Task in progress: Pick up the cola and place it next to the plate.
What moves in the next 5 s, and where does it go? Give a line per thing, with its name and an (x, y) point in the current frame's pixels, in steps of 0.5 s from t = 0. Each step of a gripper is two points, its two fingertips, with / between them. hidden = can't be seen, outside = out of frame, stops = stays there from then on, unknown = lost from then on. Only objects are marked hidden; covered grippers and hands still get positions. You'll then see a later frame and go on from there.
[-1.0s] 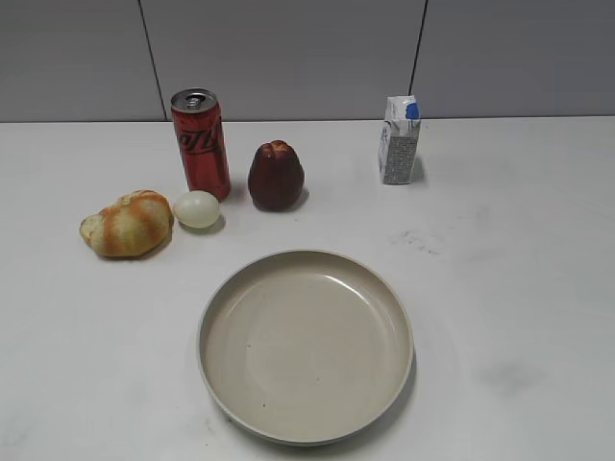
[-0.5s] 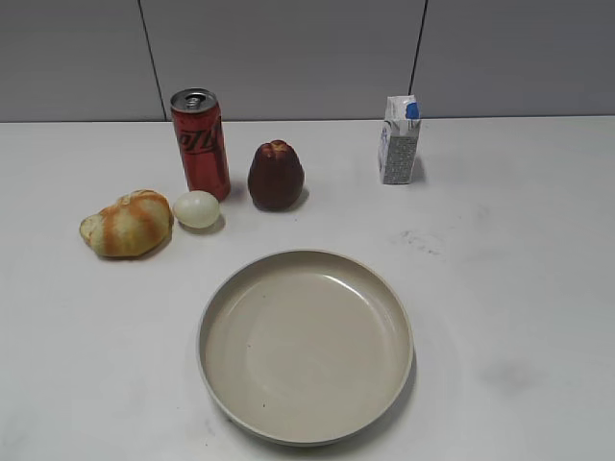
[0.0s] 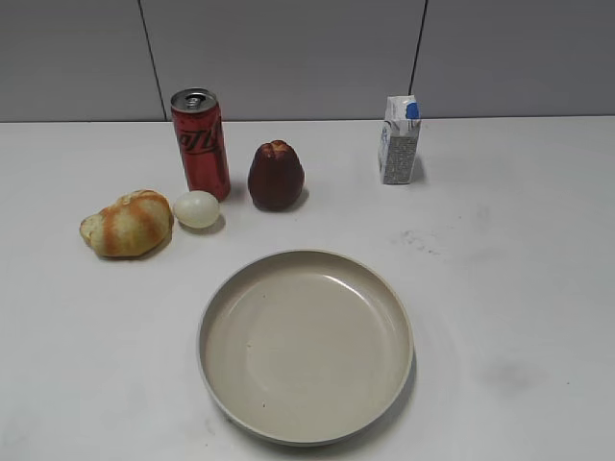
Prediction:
red cola can: (200, 145) (200, 145) (200, 145) (200, 145) (200, 145) (197, 144) (183, 115) (170, 73) (246, 107) (288, 158) (299, 182)
robot's left gripper: outside outside outside (177, 78)/(228, 87) (180, 99)/(228, 110) (184, 119)/(224, 129) (180, 106)/(215, 116) (142, 24)/(184, 34) (236, 44)/(280, 57) (283, 127)/(321, 143) (295, 149)/(331, 164)

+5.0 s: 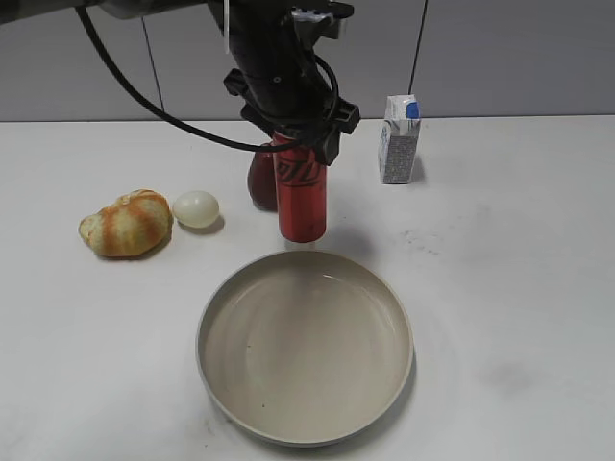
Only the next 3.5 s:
red cola can: (300, 181) (296, 191) stops
robot's left gripper: (295, 149)/(331, 164) (292, 160)/(328, 175) (290, 164)/(338, 183) (225, 39)/(282, 60) (8, 13)/(71, 22) outside outside outside

